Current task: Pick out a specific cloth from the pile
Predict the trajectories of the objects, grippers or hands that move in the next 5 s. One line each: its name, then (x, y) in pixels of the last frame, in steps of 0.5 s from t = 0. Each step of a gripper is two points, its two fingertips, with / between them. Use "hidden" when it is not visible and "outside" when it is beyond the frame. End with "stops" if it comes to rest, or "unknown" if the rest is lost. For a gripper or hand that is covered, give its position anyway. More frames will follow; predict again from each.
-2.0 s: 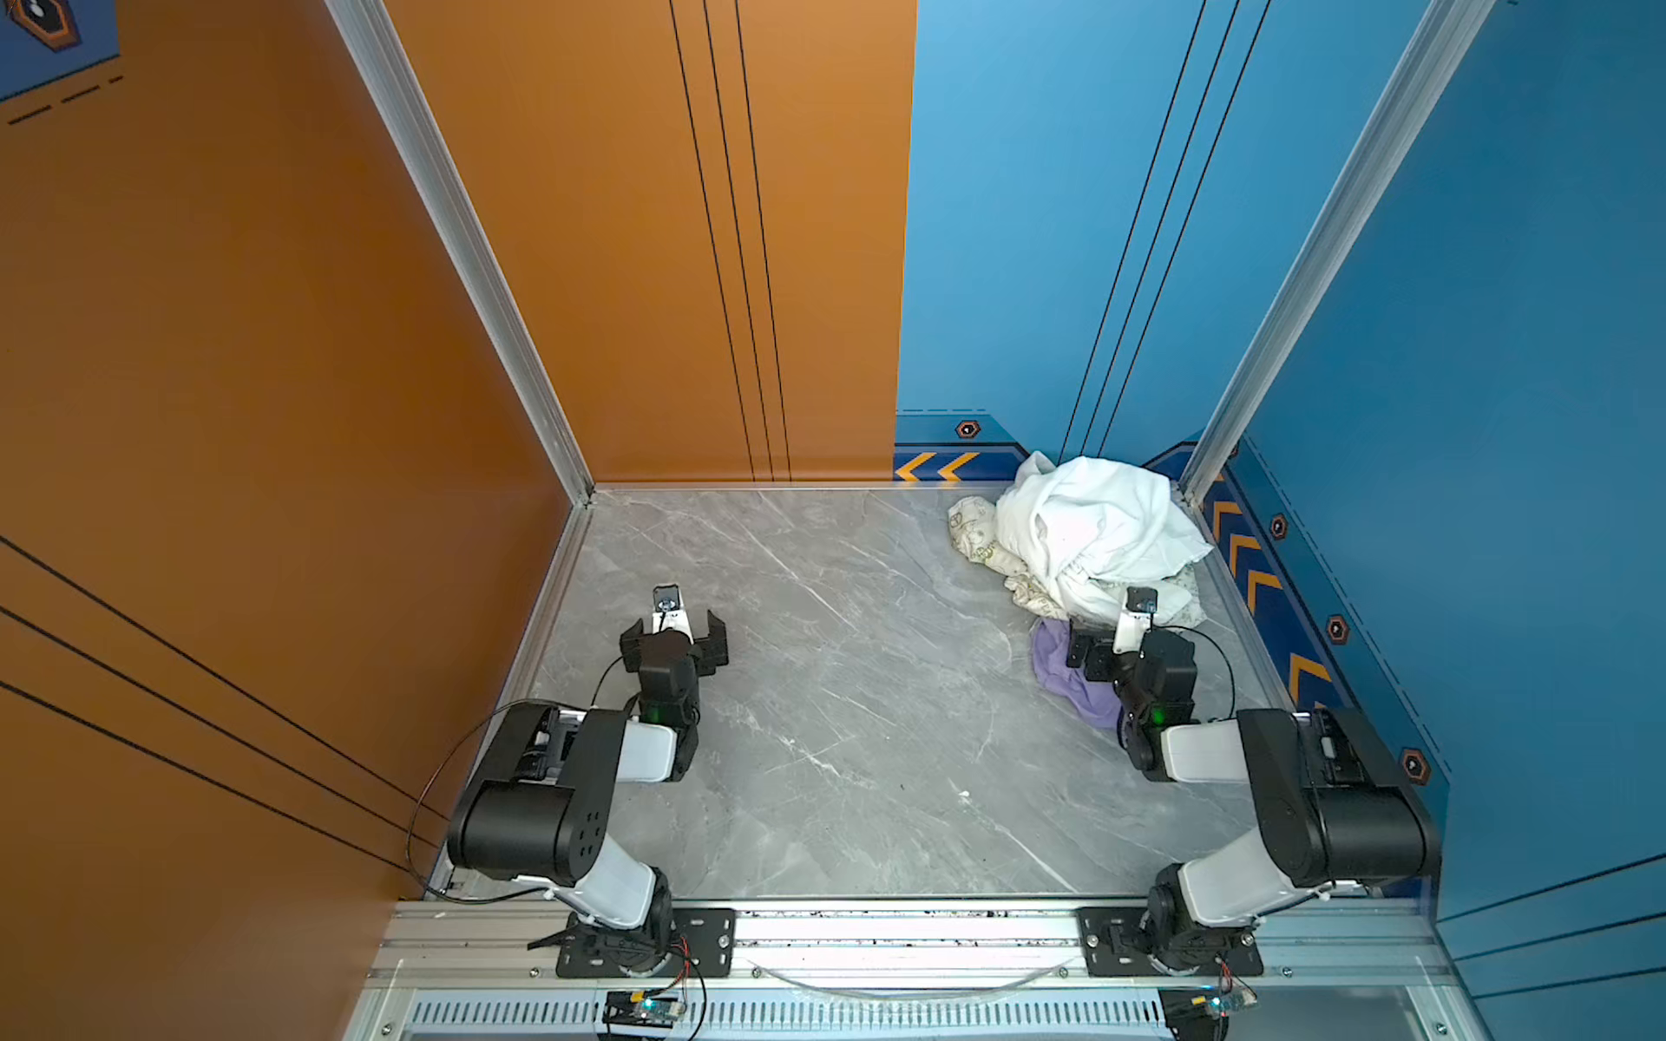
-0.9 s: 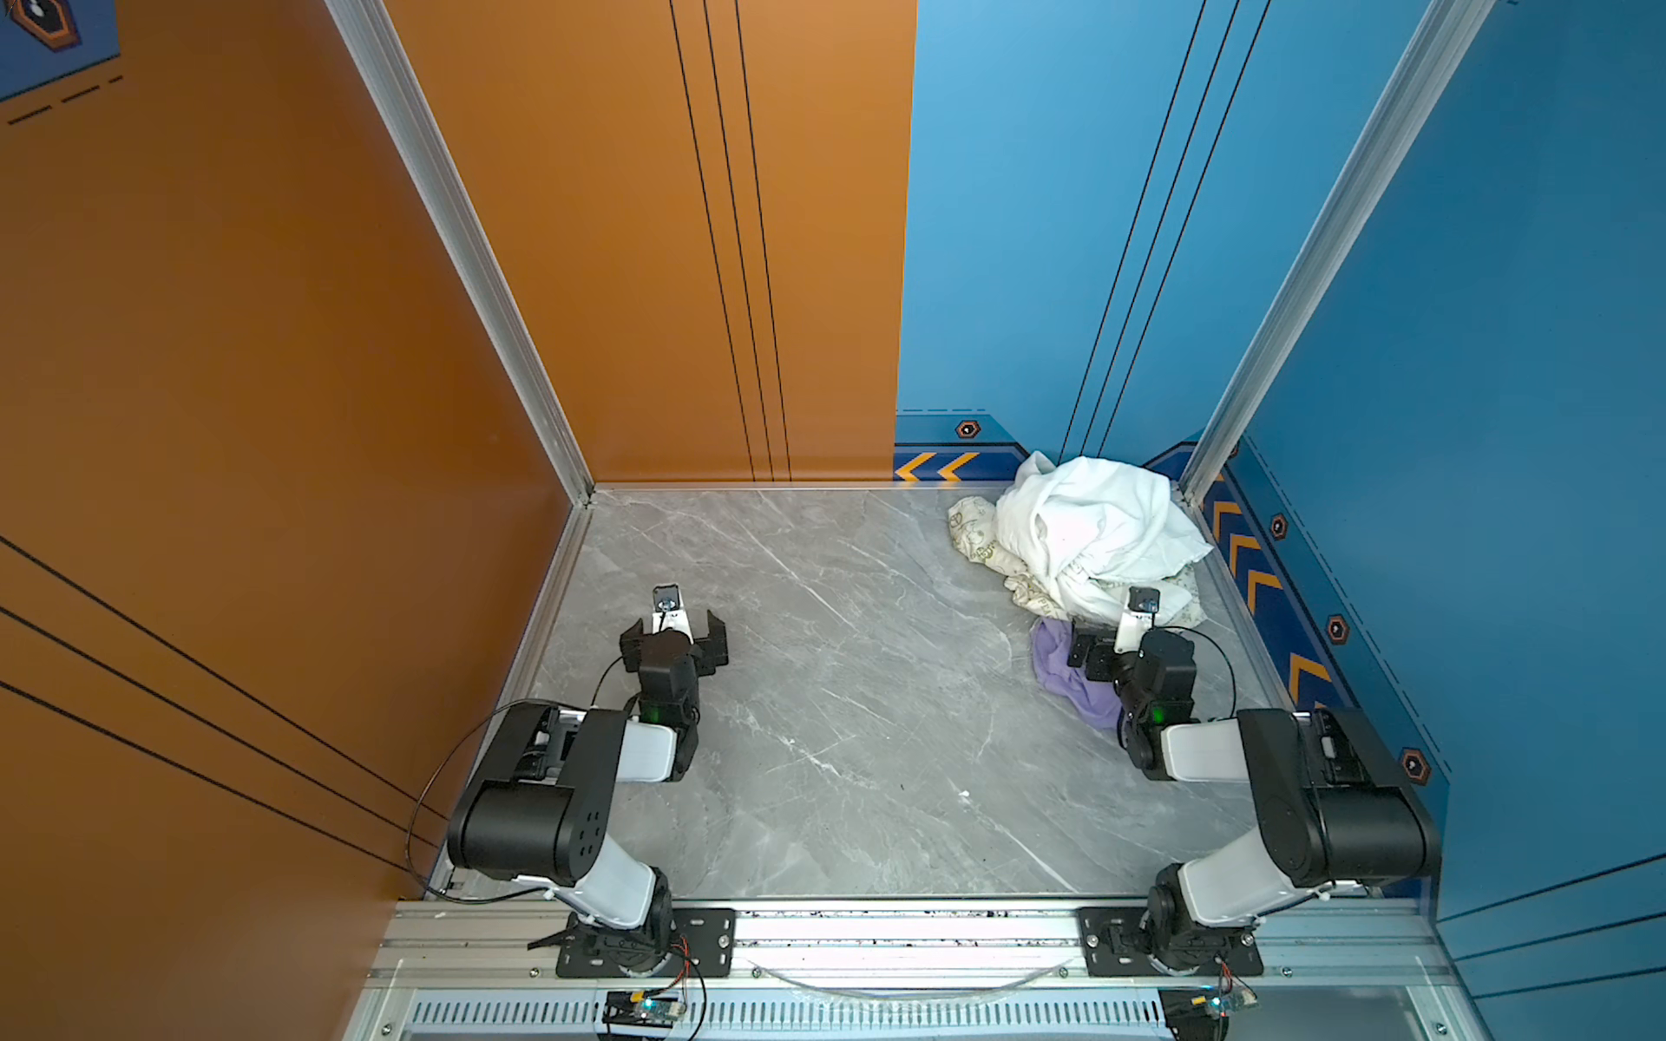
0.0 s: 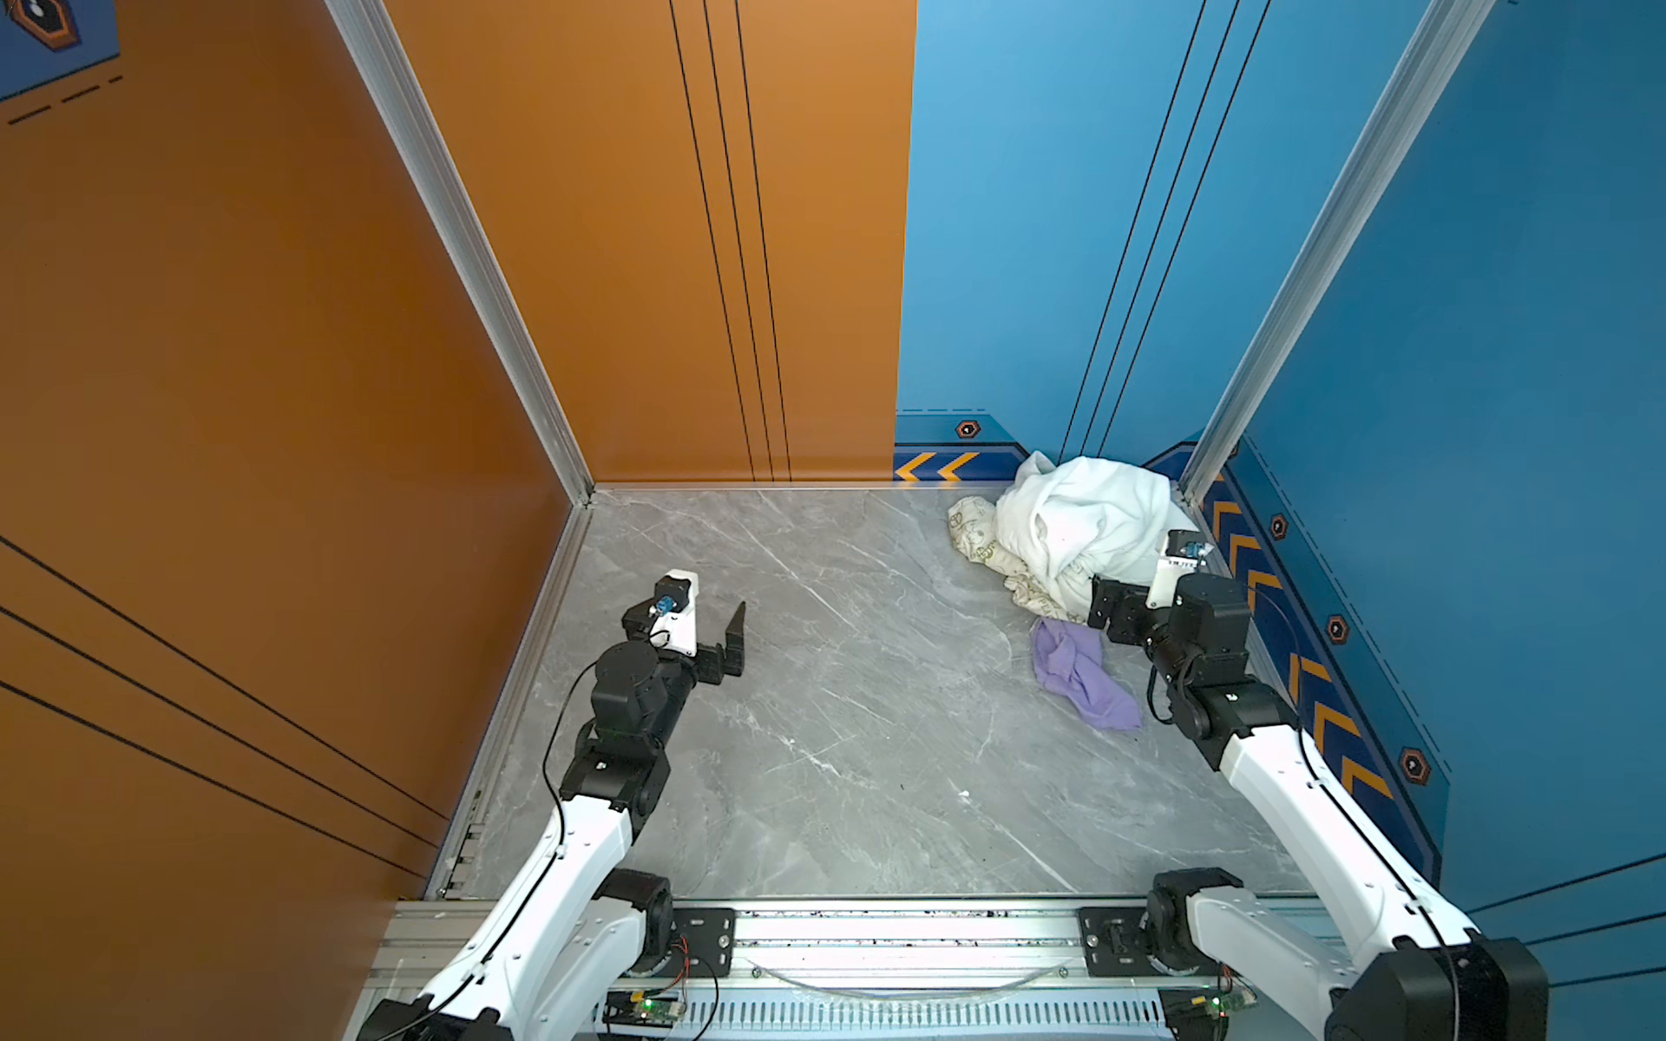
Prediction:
purple cloth: (1083, 664) (1083, 664) (1083, 664) (1083, 664) (1087, 660) (1090, 652) (1091, 641) (1093, 633) (1097, 625) (1103, 618) (1118, 614)
white cloth: (1101, 534) (1101, 534) (1101, 534) (1101, 534) (1101, 528) (1098, 518) (1092, 509) (1083, 502) (1079, 494) stops
left gripper: (653, 596)/(745, 601) (692, 606)/(773, 627) stops
right gripper: (1093, 578)/(1169, 583) (1057, 638)/(1093, 640) (1054, 648)/(1083, 645) (1059, 648)/(1073, 645) (1071, 628)/(1082, 623) (1080, 607)/(1090, 602) (1087, 589)/(1098, 584) (1097, 581)/(1108, 574) (1105, 572)/(1115, 563) (1110, 562)/(1121, 551) (1128, 531)/(1139, 520)

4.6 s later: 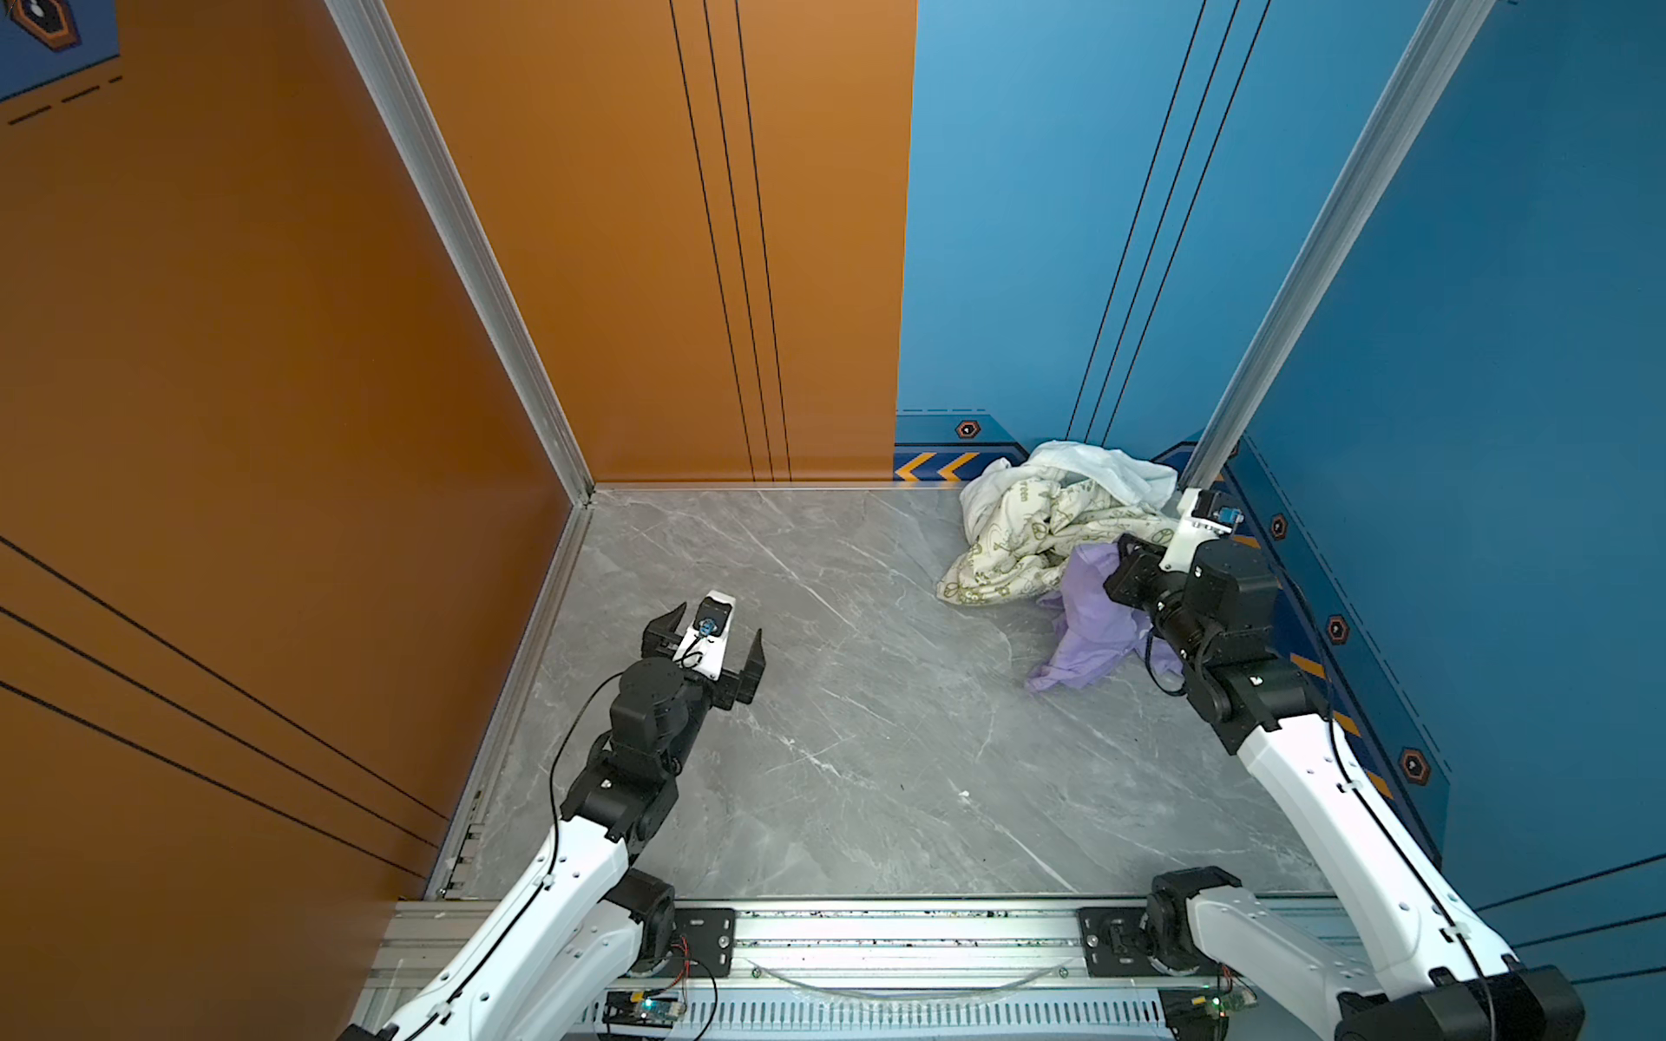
purple cloth: (1104, 617) (1122, 613) (1140, 609) (1140, 608) (1112, 611) (990, 674) (947, 702) (930, 718) stops
cream patterned cloth: (1039, 539) (1034, 544) (1029, 549) (1028, 555) (1035, 563) (1055, 581) stops
right gripper: (1112, 560)/(1122, 549) (1132, 523)/(1143, 513) (1152, 487)/(1164, 477) (1145, 446)/(1158, 437) (1097, 398)/(1111, 389) (884, 488)/(895, 480) (885, 563)/(903, 556) (950, 625)/(977, 620) (976, 657)/(999, 651) (992, 681)/(1008, 674) (1007, 705)/(1018, 697)

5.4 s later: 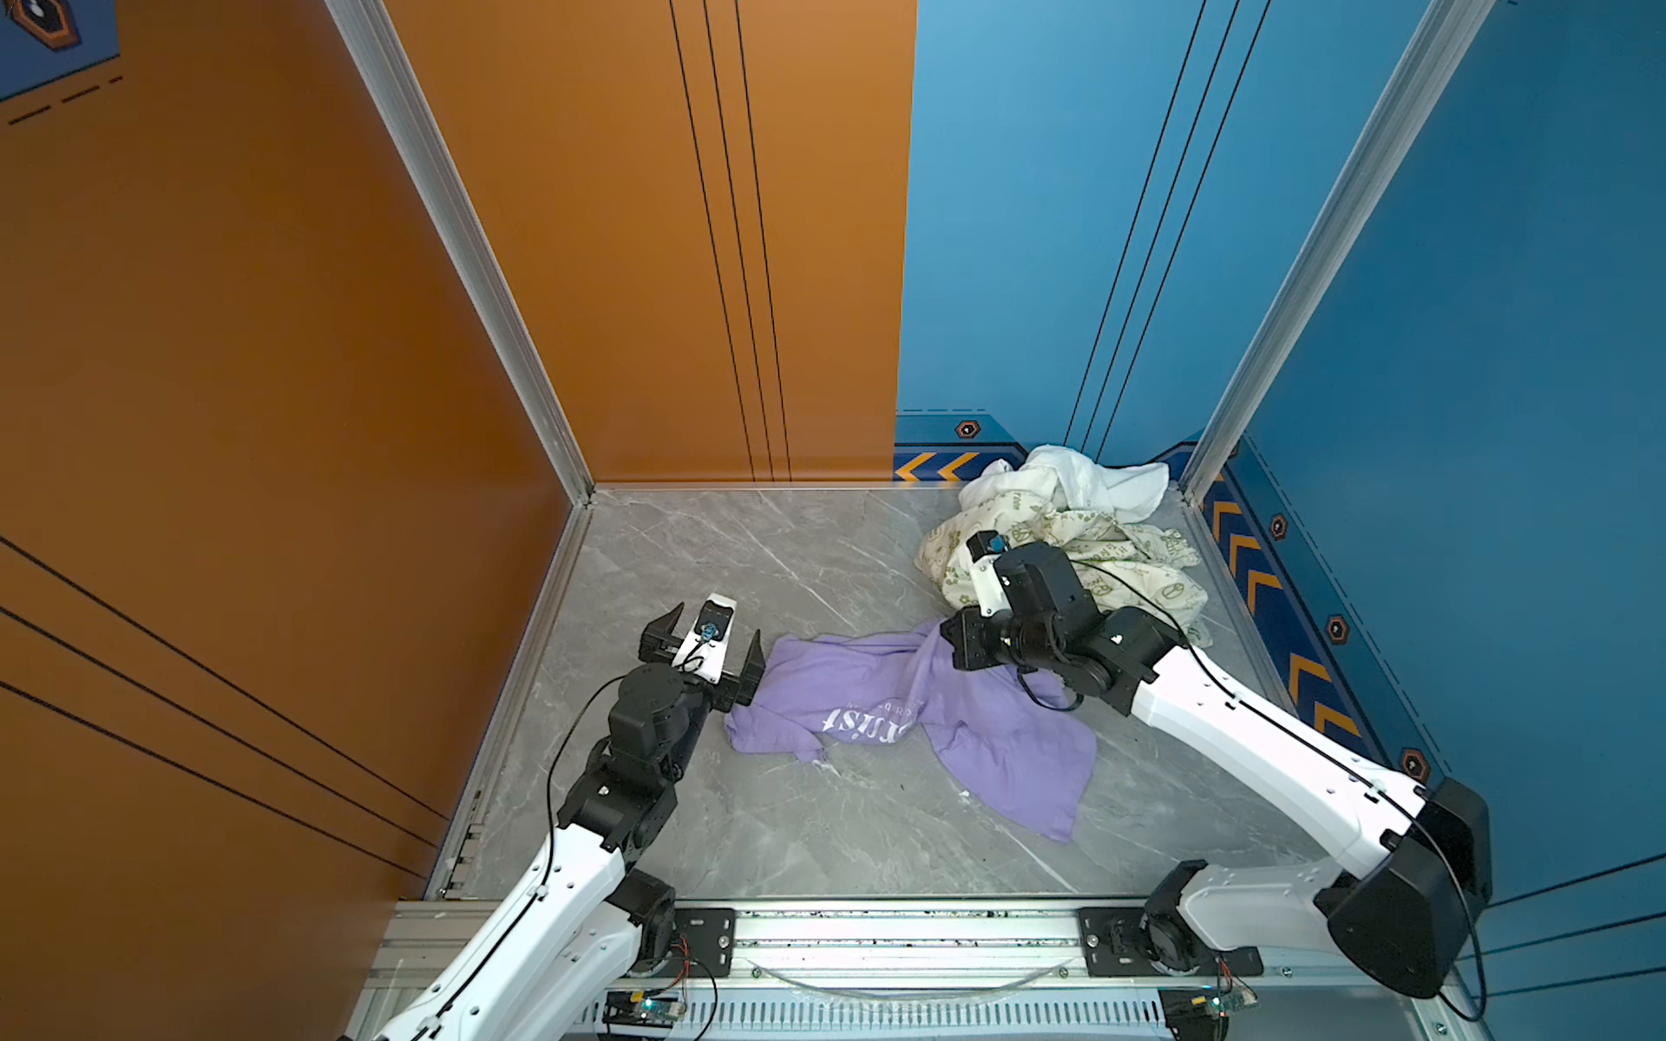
purple cloth: (929, 713) (830, 588) (758, 591) (758, 591) (758, 591) (756, 592) (758, 594) (769, 564) (769, 537) (744, 590) (734, 612)
left gripper: (679, 604)/(758, 630) (677, 601)/(755, 627) (669, 601)/(750, 627) (704, 608)/(774, 629) (739, 614)/(799, 630) (791, 621)/(827, 633) (812, 586)/(832, 592) (765, 506)/(782, 506) (705, 511)/(718, 512) (670, 603)/(683, 609) (653, 565)/(682, 552)
right gripper: (942, 632)/(953, 625) (794, 474)/(802, 466) (755, 536)/(773, 518) (825, 562)/(860, 544) (895, 588)/(947, 570) (949, 577)/(1006, 567) (982, 568)/(1043, 564) stops

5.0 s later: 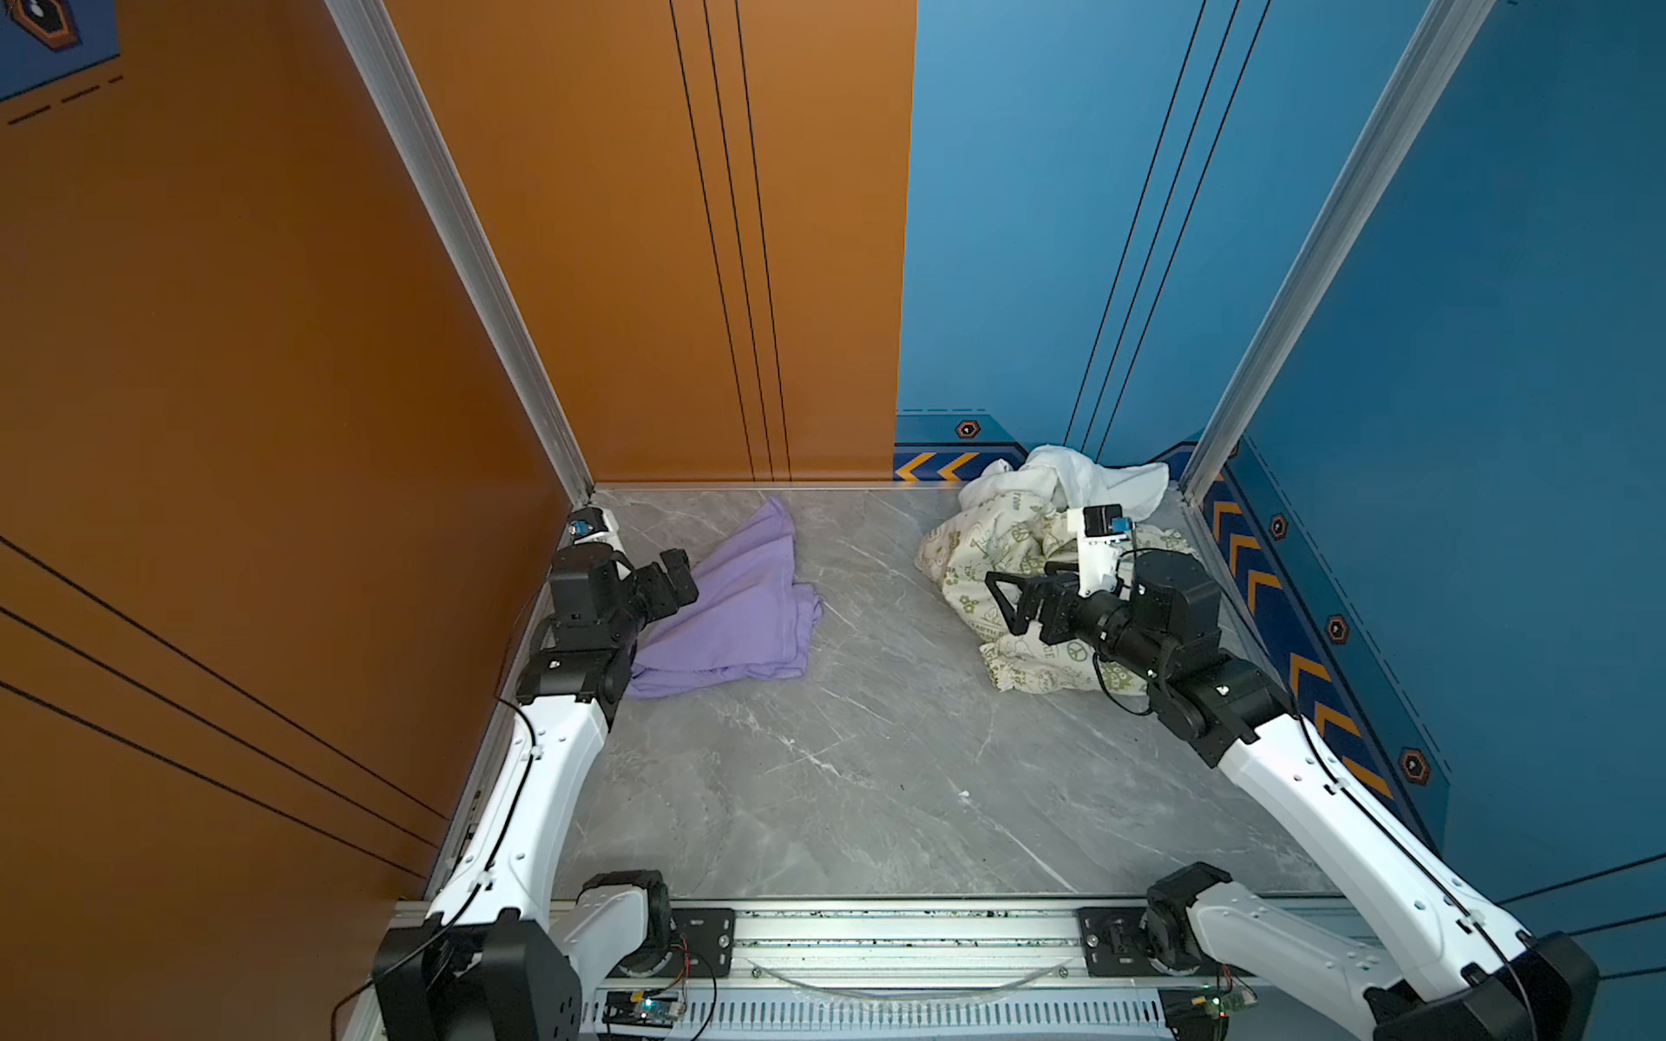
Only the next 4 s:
left gripper: (653, 565)/(682, 552) (682, 596)/(705, 619) (677, 619)/(700, 645) (642, 627)/(687, 632) (617, 633)/(681, 622) (627, 638)/(700, 625) (633, 634)/(706, 623) (640, 631)/(712, 621) (646, 627)/(719, 619)
right gripper: (984, 575)/(1046, 570) (987, 580)/(1049, 573) (984, 580)/(1046, 575) (1022, 599)/(1084, 600) (1060, 619)/(1123, 625) (1104, 643)/(1166, 653) (1096, 633)/(1160, 644) (1088, 624)/(1154, 634) (1080, 614)/(1148, 625)

